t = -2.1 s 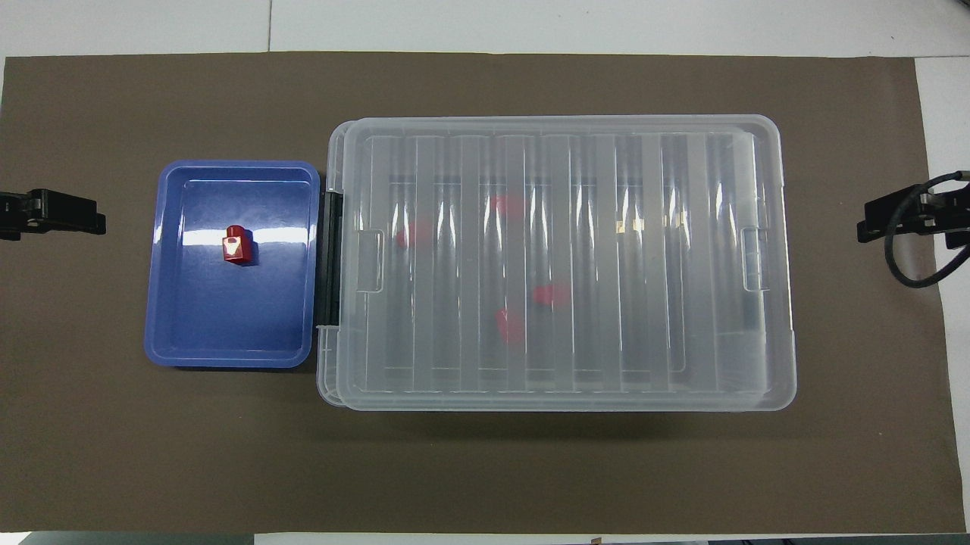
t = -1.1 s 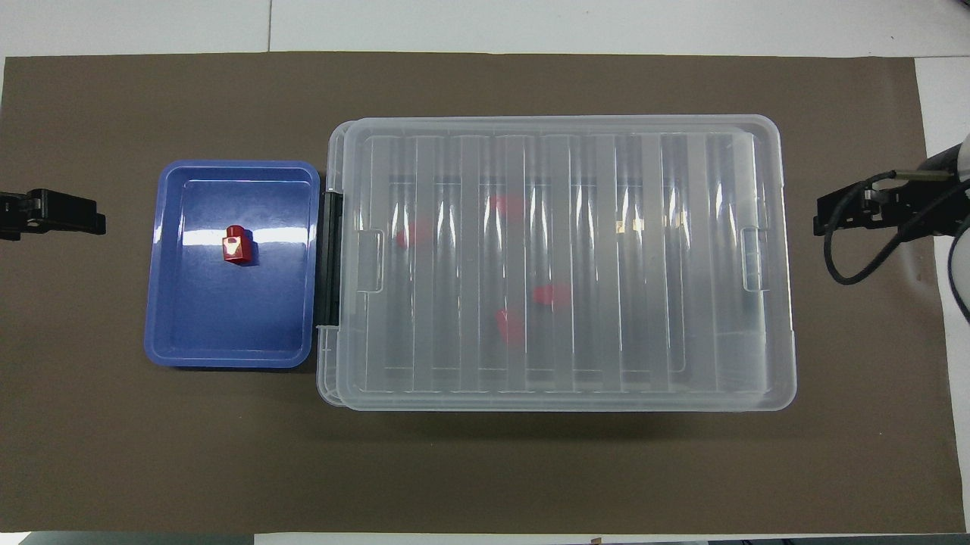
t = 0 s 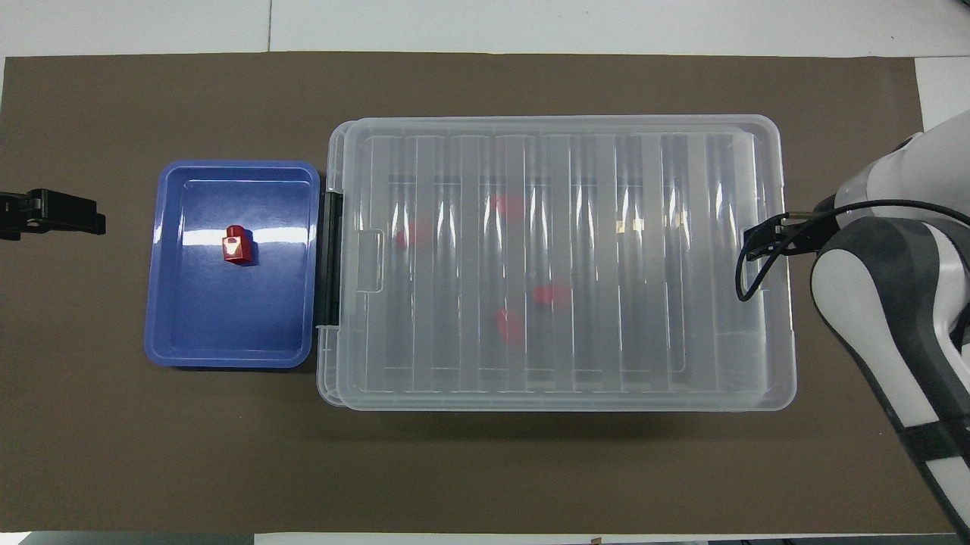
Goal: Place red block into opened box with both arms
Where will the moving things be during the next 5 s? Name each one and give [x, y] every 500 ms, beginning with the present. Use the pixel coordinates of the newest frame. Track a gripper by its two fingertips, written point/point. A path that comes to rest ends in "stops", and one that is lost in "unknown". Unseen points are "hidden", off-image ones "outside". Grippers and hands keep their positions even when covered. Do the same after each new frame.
clear plastic lid: [564, 262] [565, 262] [581, 263] [637, 266] [655, 266] [670, 266] [694, 267] [708, 268] stops
red block: [236, 245] [236, 245] [236, 245] [236, 245] [236, 245] [232, 241] [203, 227] [199, 218] [284, 233] [367, 256] hidden
robot's left gripper: [90, 221]/[9, 228] [97, 218]/[18, 224] [172, 231]/[105, 234] [246, 232]/[190, 237] [253, 242]/[205, 247] [241, 249]/[221, 251] [216, 236]/[196, 238] [194, 229]/[170, 232] [336, 249]/[312, 252] [412, 277]/[390, 279] [430, 283]/[410, 285]
robot's right gripper: [818, 255]/[754, 252] [832, 257]/[768, 253] [857, 260]/[793, 257] [913, 259]/[850, 261] [933, 261]/[871, 265] [949, 258]/[887, 265] [965, 260]/[904, 270] outside/[919, 273] outside/[925, 263] [957, 223]/[884, 226] [963, 227]/[884, 222]

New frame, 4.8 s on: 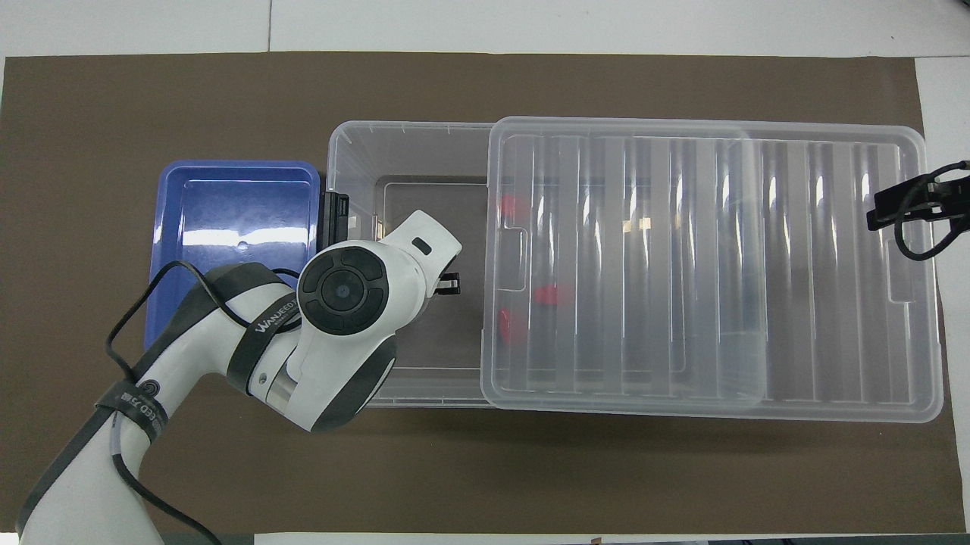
clear plastic lid: [709, 268] [709, 268] [709, 268] [709, 268] [709, 268] [709, 268] [709, 268] [702, 267] [662, 264] [627, 262] [596, 262]
robot's left gripper: [425, 280]/[404, 281] [436, 285]/[416, 286] [453, 283]/[400, 286] [434, 264]/[373, 271] [354, 251]/[288, 263] [248, 234]/[181, 245] [164, 224]/[87, 232] [102, 231]/[20, 237] stops
robot's right gripper: [952, 224]/[876, 220] [964, 229]/[885, 224] [963, 229]/[884, 224] outside/[893, 224] outside/[963, 239] outside outside [923, 268]/[923, 268] [888, 259]/[887, 259] [852, 254]/[851, 254] [816, 248]/[816, 248]

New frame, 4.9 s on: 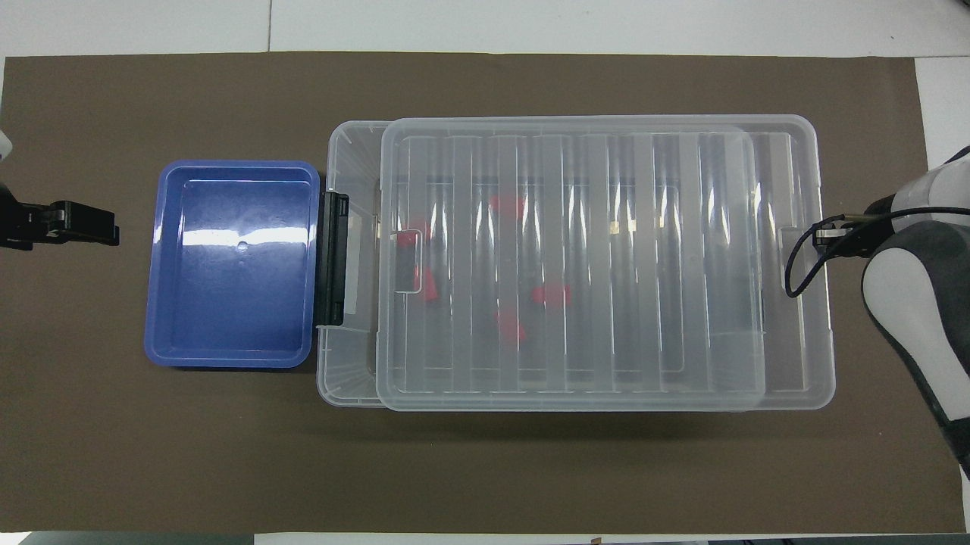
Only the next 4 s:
clear plastic lid: [602, 262] [572, 262] [560, 262] stops
robot's right gripper: [819, 250]/[819, 250] [787, 246]/[786, 246] [781, 246]/[781, 246] [811, 248]/[810, 248] [927, 254]/[924, 253] [943, 243]/[880, 237] [940, 238]/[861, 231] stops

